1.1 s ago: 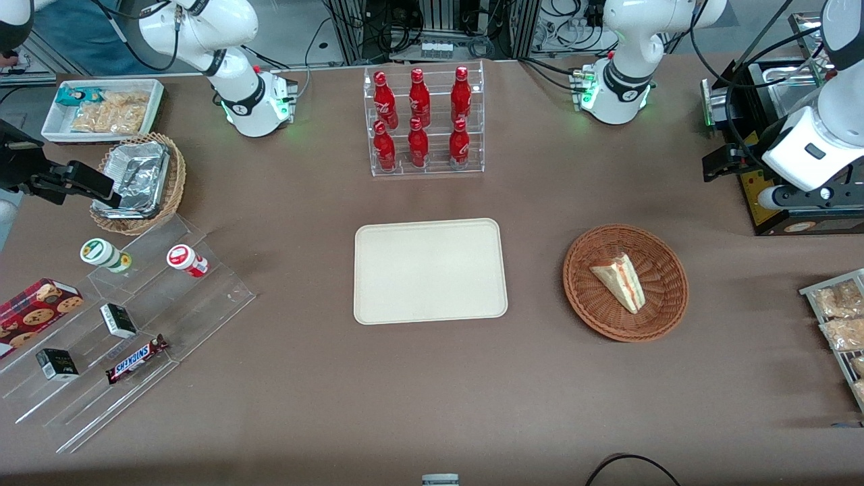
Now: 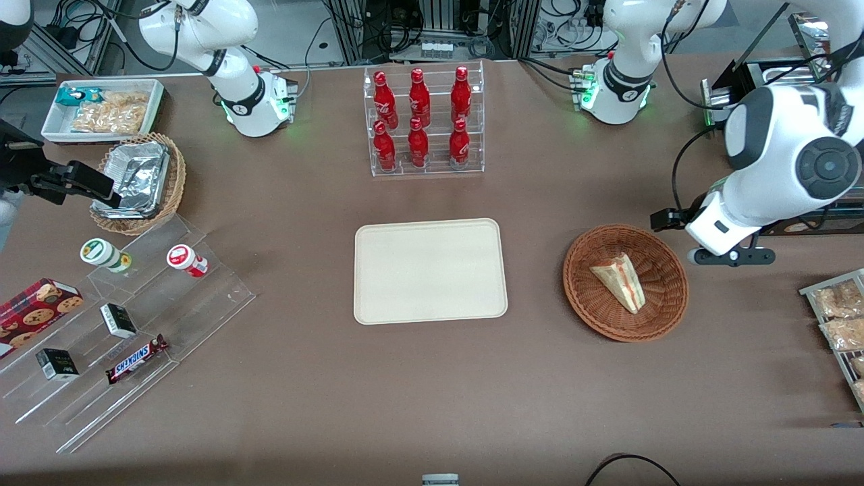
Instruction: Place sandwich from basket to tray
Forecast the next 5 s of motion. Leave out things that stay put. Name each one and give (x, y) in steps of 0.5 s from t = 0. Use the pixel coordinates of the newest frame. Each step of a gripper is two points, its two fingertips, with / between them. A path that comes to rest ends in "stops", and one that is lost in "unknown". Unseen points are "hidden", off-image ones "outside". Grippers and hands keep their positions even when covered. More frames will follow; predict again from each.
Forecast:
wrapped triangular sandwich: (620, 282) (620, 282) (620, 282) (620, 282) (616, 281) (613, 280) (579, 277) (517, 273) (456, 268) (439, 273) (439, 277)
gripper: (657, 228)/(701, 227) (629, 249)/(667, 239) (614, 268)/(642, 245) (609, 279)/(634, 254) (607, 283)/(626, 265) (616, 275)/(621, 271) (579, 259)/(585, 257) (511, 255)/(516, 254) (447, 247)/(453, 246) (436, 259)/(441, 258) (429, 265)/(440, 264)

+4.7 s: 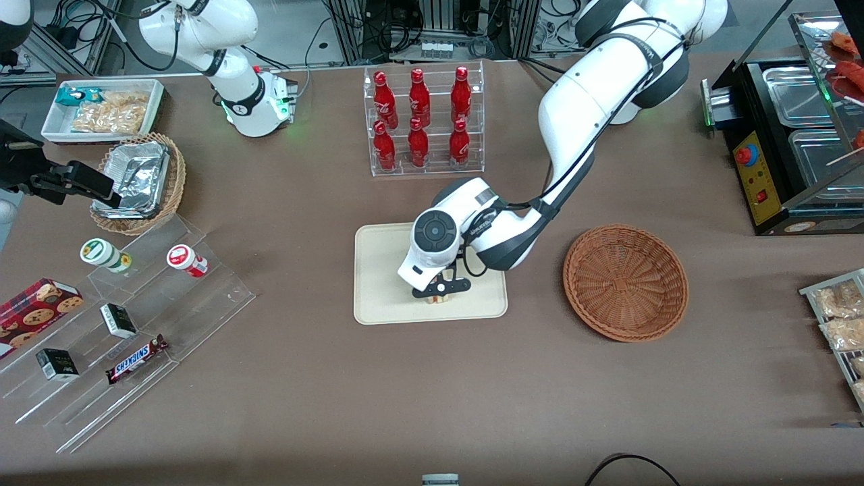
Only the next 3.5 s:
gripper: (434, 262)/(439, 261) (422, 268)/(443, 264) (436, 254)/(475, 246) (493, 265)/(534, 253) (569, 258)/(614, 247) (631, 220)/(680, 214) (688, 191)/(741, 187) (715, 175)/(768, 172)

